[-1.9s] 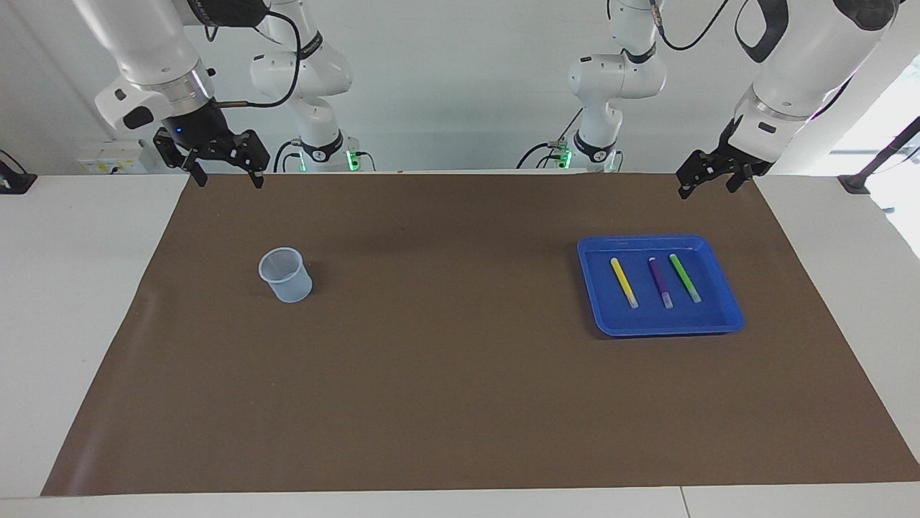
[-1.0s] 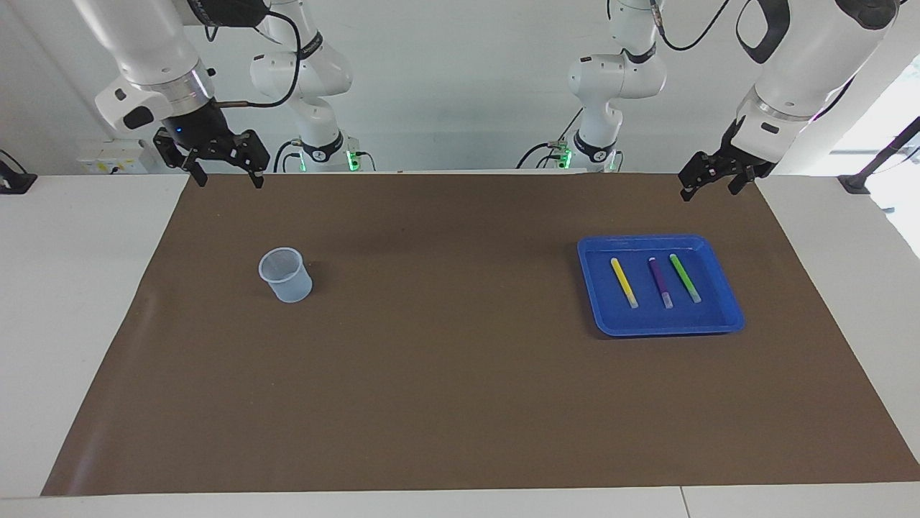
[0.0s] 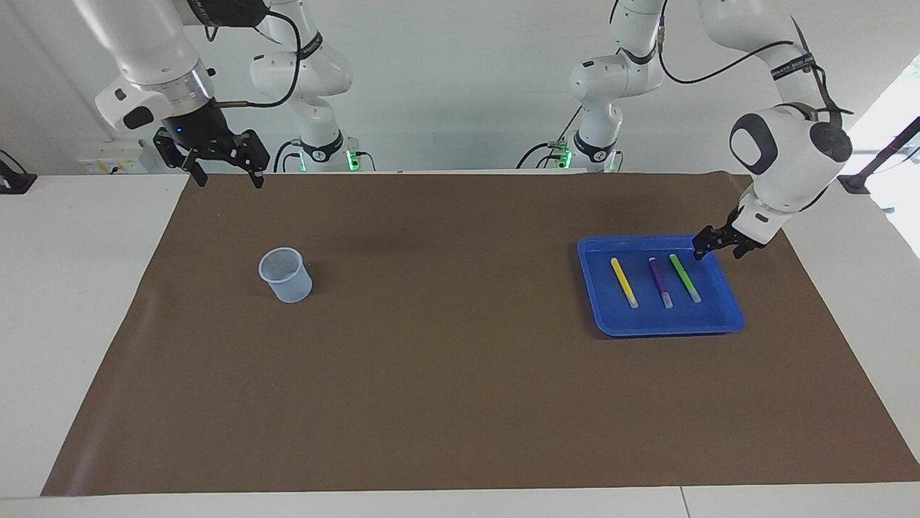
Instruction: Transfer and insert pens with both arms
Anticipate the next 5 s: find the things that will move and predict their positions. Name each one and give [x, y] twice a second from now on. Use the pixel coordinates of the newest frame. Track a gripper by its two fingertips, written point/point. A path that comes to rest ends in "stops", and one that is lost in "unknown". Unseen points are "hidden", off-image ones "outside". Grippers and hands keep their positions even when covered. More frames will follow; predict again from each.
green pen: [686, 278] [686, 278] [686, 278] [691, 276] [691, 276] [696, 274] [704, 265] [651, 256] [615, 246] [579, 212] [548, 200]
robot's left gripper: [693, 272]/[727, 271] [688, 283]/[716, 282] [686, 286]/[711, 285] [690, 287]/[702, 286] [693, 287]/[699, 287] [699, 284]/[705, 284] [704, 274]/[711, 274] [657, 268]/[661, 265] [620, 255]/[621, 250] [590, 224]/[589, 217] [552, 210]/[550, 203]
robot's right gripper: [205, 182]/[258, 184] [205, 182]/[258, 184] [205, 182]/[258, 184] [205, 182]/[258, 184] [205, 182]/[258, 184] [205, 182]/[258, 184] [206, 181]/[258, 183] [206, 181]/[258, 183] [225, 184]/[275, 183] [326, 177]/[367, 172] [414, 167]/[454, 154]

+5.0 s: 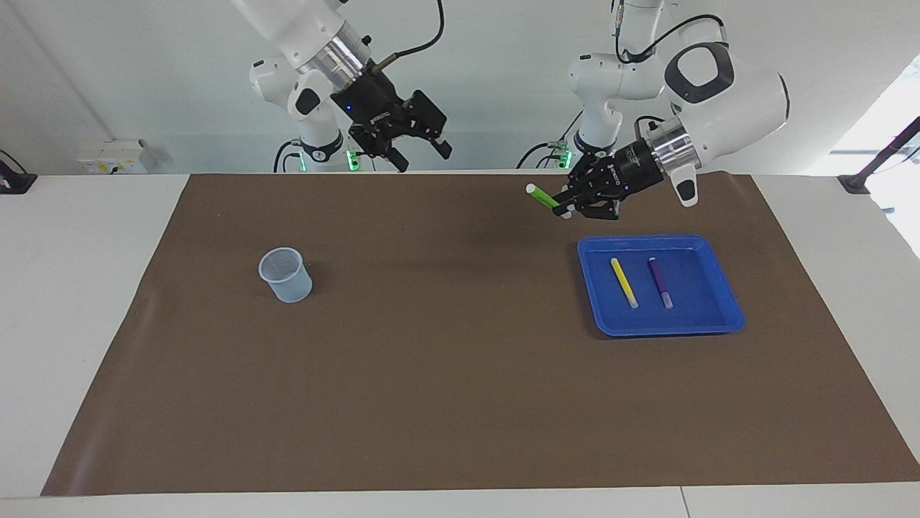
green pen: [548, 200] [535, 194] [524, 187] [518, 184] [518, 184] [518, 183] [520, 183] [518, 188] [503, 199] [397, 214] [308, 232]
robot's left gripper: [553, 210]/[550, 203] [536, 202]/[533, 195] [522, 195]/[520, 188] [524, 195]/[521, 188] [524, 195]/[522, 188] [524, 195]/[522, 188] [527, 196]/[524, 188] [538, 206]/[525, 172] [545, 211]/[530, 172] [562, 224]/[549, 190] [597, 233]/[588, 202]
robot's right gripper: [413, 167]/[453, 154] [459, 172]/[500, 157] [483, 182]/[528, 167] [476, 185]/[520, 172] [480, 181]/[521, 169] [500, 178]/[516, 173] [509, 177]/[518, 174] [507, 180]/[516, 177] [468, 199]/[477, 198] [365, 207]/[374, 207] [293, 225]/[302, 226]

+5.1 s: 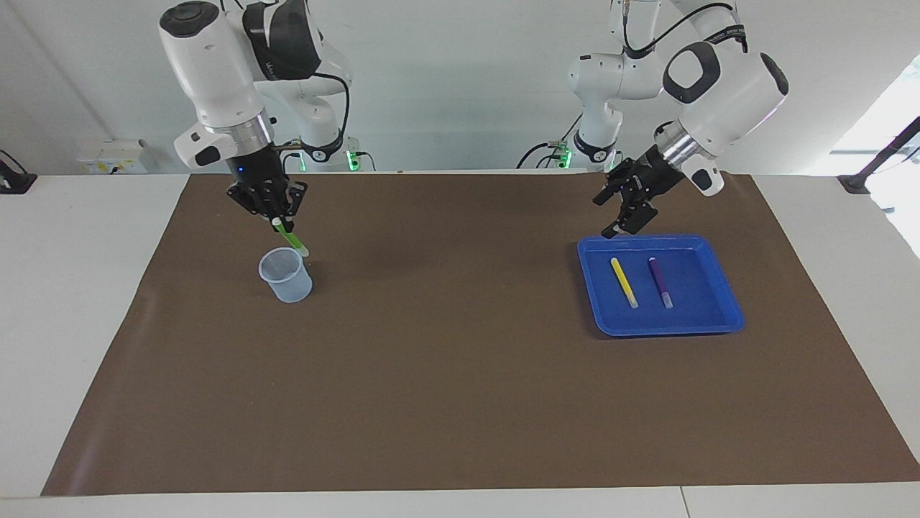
green pen: [290, 237] [254, 248] [265, 258] [269, 265] [277, 275] [289, 282] stops
purple pen: [660, 282] [660, 282] [660, 282] [660, 282] [660, 282] [660, 282] [663, 282] [673, 279] [684, 266] [661, 244] [614, 209]
robot's left gripper: [612, 237]/[605, 207] [658, 247]/[665, 225] [659, 262]/[688, 254] [650, 281]/[686, 281] [650, 285]/[678, 287] [655, 286]/[670, 287] [661, 287]/[668, 287] [671, 284]/[677, 284] [682, 272]/[689, 272] [662, 251]/[668, 249] [615, 216]/[617, 212]
robot's right gripper: [274, 230]/[282, 230] [242, 238]/[250, 238] [254, 248]/[263, 248] [261, 263]/[269, 263] [259, 266]/[277, 266] [235, 262]/[279, 260] [214, 241]/[262, 241] [197, 232]/[249, 232] [205, 223]/[259, 223] [212, 210]/[265, 212] [241, 207]/[293, 207]

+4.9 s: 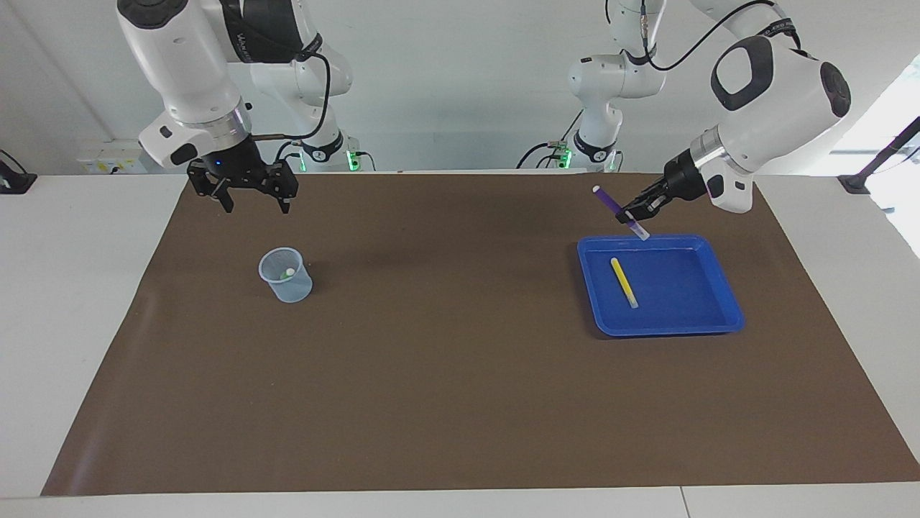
purple pen: [621, 211] [575, 197] [522, 189] [503, 190] stops
robot's left gripper: [621, 220]/[624, 216] [578, 204]/[578, 198] [522, 196]/[521, 190] [504, 197]/[502, 191] stops
robot's right gripper: [231, 208]/[283, 209] [310, 203]/[354, 194] [398, 186]/[438, 171] [428, 182]/[467, 167] [454, 174]/[494, 157] [457, 184]/[497, 167] [460, 185]/[496, 170] [467, 185]/[496, 173] [474, 186]/[499, 175] [483, 187]/[493, 183] [484, 188]/[492, 184]

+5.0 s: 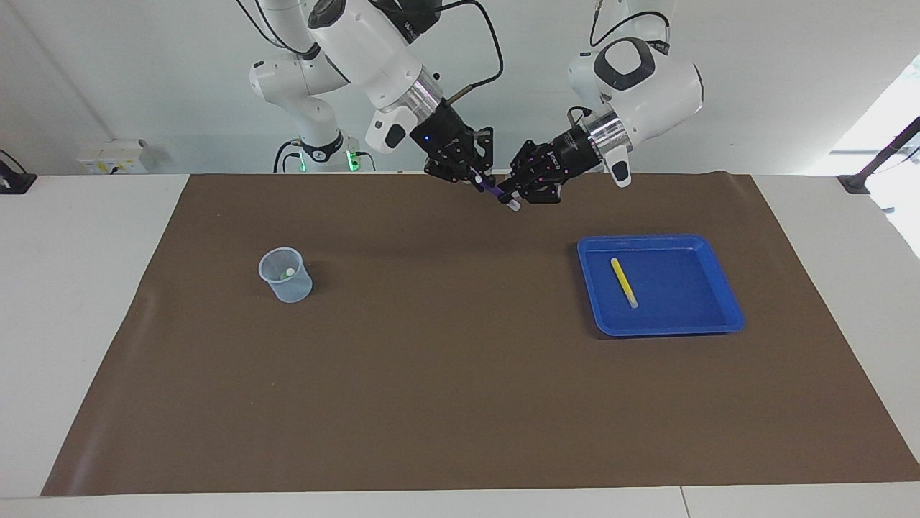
purple pen: [497, 193] [458, 218] [400, 232] [332, 243] [273, 238] [270, 253] [278, 259] [280, 269] stops
robot's left gripper: [500, 200]/[497, 193] [520, 214]/[503, 179] [566, 234]/[544, 201] [627, 247]/[601, 214] [654, 253]/[640, 227] [651, 273]/[665, 255] [630, 276]/[662, 270] [617, 284]/[651, 283] [618, 289]/[649, 288] [619, 292]/[647, 291] [622, 295]/[645, 294]
robot's right gripper: [484, 188]/[492, 184] [448, 209]/[457, 207] [368, 225]/[377, 224] [287, 238]/[295, 238] [258, 230]/[267, 231] [256, 244]/[265, 244] [267, 250]/[275, 250] [266, 254]/[281, 254] [246, 252]/[289, 253] [227, 235]/[274, 236] [208, 210]/[261, 212]

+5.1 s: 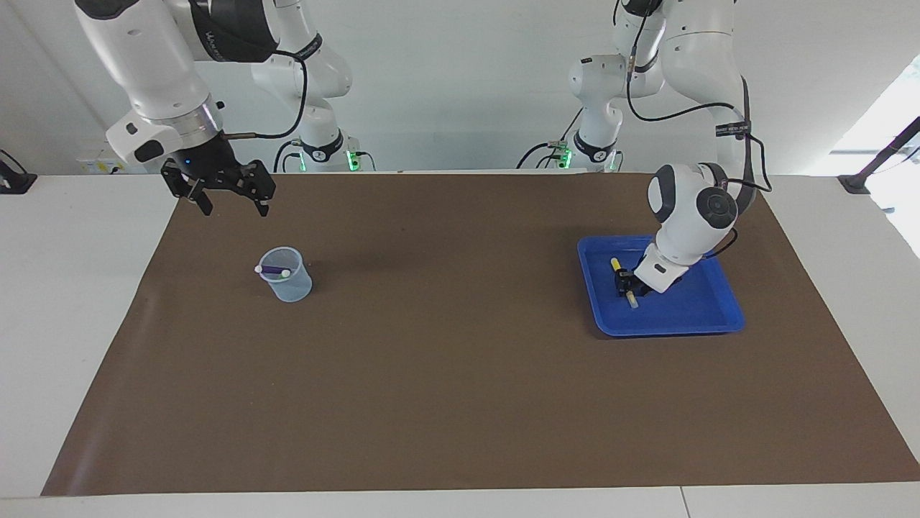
yellow pen: [624, 282] [630, 282] [634, 279] [646, 270] [628, 242] [590, 221] [524, 205] [493, 203] [487, 203] stops
robot's left gripper: [623, 295]/[644, 294] [630, 295]/[637, 295] [634, 292]/[641, 292] [650, 281]/[656, 280] [634, 258]/[638, 254] [603, 228]/[602, 221] [536, 215]/[534, 207] [496, 215]/[493, 208] stops
robot's right gripper: [210, 211]/[262, 212] [224, 210]/[276, 211] [224, 210]/[276, 211] [224, 210]/[276, 211] [224, 211]/[277, 211] [259, 207]/[309, 206] [353, 192]/[397, 182] [417, 180]/[459, 164] [436, 197]/[480, 181] [446, 203]/[490, 187] [459, 204]/[491, 191]

